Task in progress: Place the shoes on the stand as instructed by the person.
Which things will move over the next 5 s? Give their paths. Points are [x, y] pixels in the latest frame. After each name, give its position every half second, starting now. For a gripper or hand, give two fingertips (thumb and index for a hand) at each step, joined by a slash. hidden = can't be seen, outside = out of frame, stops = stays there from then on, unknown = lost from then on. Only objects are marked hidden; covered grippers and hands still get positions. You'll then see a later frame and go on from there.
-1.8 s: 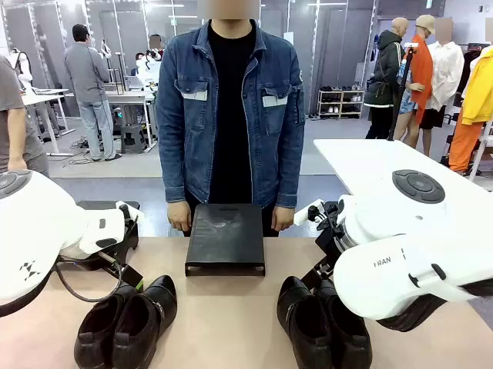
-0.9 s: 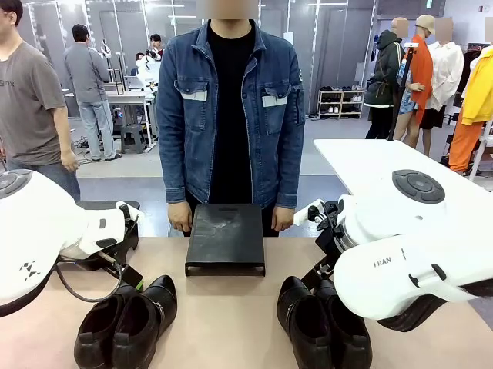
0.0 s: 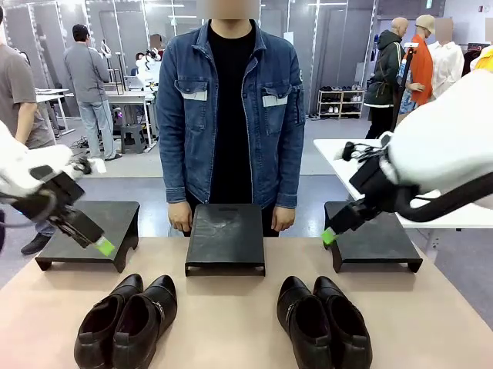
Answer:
hand on the left: [190, 226]/[186, 231] [190, 226]/[187, 230] [190, 225]/[187, 230] [190, 225]/[186, 229] [177, 188]/[172, 195] [181, 122]/[172, 121] [209, 167]/[207, 179] [217, 181]/[217, 198] [218, 181]/[216, 198] [219, 179]/[215, 196] [218, 179]/[213, 195]
hand on the right: [273, 227]/[277, 231] [272, 227]/[277, 231] [272, 227]/[277, 231] [272, 227]/[277, 231] [274, 228]/[279, 231] [287, 226]/[292, 230] [283, 224]/[288, 228] [284, 225]/[288, 228] [289, 226]/[293, 229] [293, 225]/[297, 228] [295, 226]/[300, 230]
robot's left gripper: [106, 249]/[89, 243] [2, 230]/[20, 242] outside outside outside outside outside outside outside outside [57, 250]/[38, 265]
robot's right gripper: [352, 229]/[328, 237] [420, 225]/[429, 213] outside outside stops

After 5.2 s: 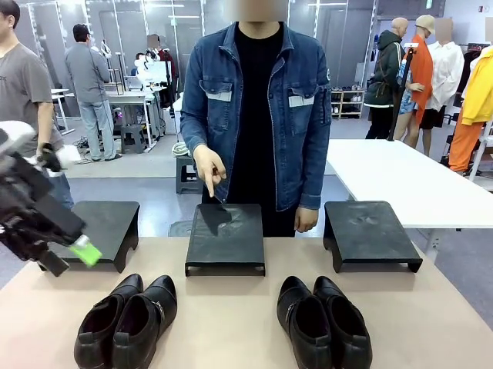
pair of black leather shoes: [126, 323] [126, 323] [126, 323] [126, 323] [126, 323] [126, 323] [126, 323] [128, 316] [134, 259] [165, 218] [189, 207]
robot's left gripper: [96, 260]/[67, 269] [132, 276]/[92, 276] [138, 281]/[97, 285] [140, 300]/[98, 304] [145, 314]/[103, 318] [138, 324]/[109, 325] [127, 326]/[119, 326] [128, 315]/[124, 315] [129, 261]/[126, 261] [172, 215]/[169, 215] [188, 212]/[185, 212]

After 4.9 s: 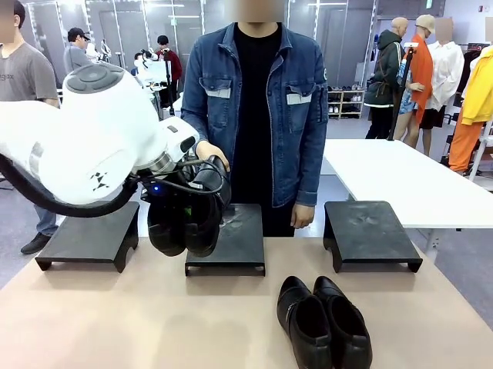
pair of black leather shoes: [189, 206] [189, 211] [190, 211] [198, 208] [211, 211] [223, 218] [226, 224] [226, 227] stops
hand on the left: [222, 175]/[218, 192] [222, 173]/[217, 190] [223, 171]/[218, 188] [224, 169]/[220, 187] outside outside outside outside outside outside [191, 213]/[184, 214]
robot's left gripper: [188, 211]/[185, 211] [188, 216]/[185, 216] [189, 217]/[186, 218] [195, 210]/[192, 210] [212, 208]/[210, 208] [225, 218]/[223, 218] [227, 221]/[225, 221] [227, 224]/[223, 224] [240, 220]/[216, 219] [243, 217]/[212, 216] [243, 216]/[211, 216]

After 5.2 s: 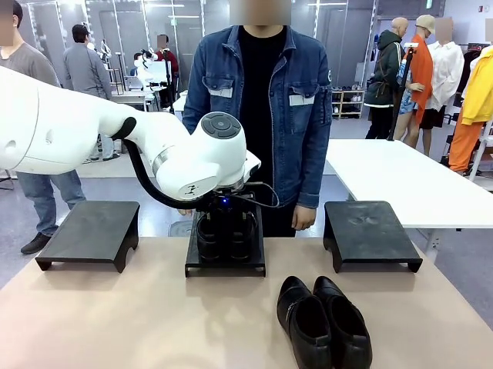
hand on the left: [191, 213]/[184, 214] [192, 216]/[186, 219] [192, 220]/[188, 224] [193, 222]/[189, 227] [193, 222]/[190, 226] [190, 216]/[187, 221] [183, 204]/[179, 209] [153, 103]/[141, 99] [127, 163]/[107, 176] [128, 180]/[109, 197] [129, 178]/[110, 195]
hand on the right: [293, 226]/[297, 229] [292, 226]/[297, 229] [292, 225]/[296, 229] [290, 226]/[295, 229] [287, 227]/[292, 230] [285, 229]/[290, 232] [283, 229]/[288, 233] [281, 230]/[285, 234] [275, 229]/[279, 233] stops
robot's left gripper: [243, 217]/[211, 216] [243, 216]/[211, 215] [227, 191]/[193, 192] [147, 189]/[122, 202] [33, 220]/[38, 241] outside outside stops

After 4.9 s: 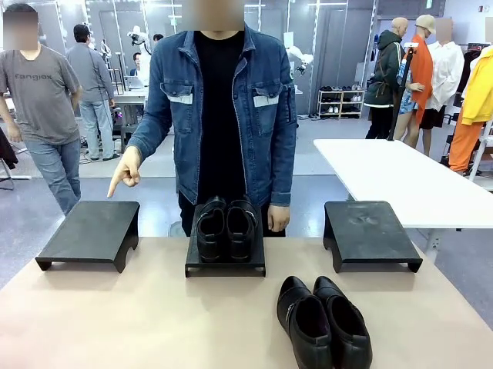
hand on the left: [128, 180]/[109, 197] [133, 172]/[114, 190] [139, 167]/[118, 183] [140, 166]/[119, 182] outside outside outside [136, 167]/[116, 182] [136, 167]/[116, 182] outside outside
hand on the right: [270, 228]/[274, 231] [281, 228]/[286, 231] [292, 227]/[297, 230] [292, 228]/[297, 231] [293, 228]/[298, 231] [293, 228]/[298, 231] outside outside outside outside outside
robot's left gripper: outside outside [24, 245]/[37, 270] [152, 245]/[136, 268] [250, 261]/[206, 265] [283, 268]/[234, 265] [324, 280]/[274, 278] [330, 279]/[281, 278] [330, 278]/[281, 277] [337, 288]/[289, 288] [349, 290]/[304, 291]

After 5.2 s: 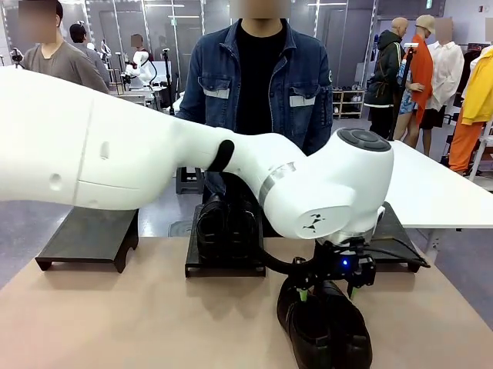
pair of black leather shoes: [325, 324] [325, 324] [325, 324] [325, 324] [324, 307] [313, 287] [299, 276] [288, 265] [276, 254] [190, 231] [116, 211]
robot's left gripper: [350, 296]/[306, 297] [351, 316]/[309, 315] [331, 330]/[318, 330] [331, 330]/[322, 330] [330, 313]/[326, 313] [312, 276]/[308, 276] [308, 281]/[304, 281] [308, 282]/[304, 281] [272, 250]/[268, 250] [185, 229]/[182, 229] [112, 208]/[109, 208]

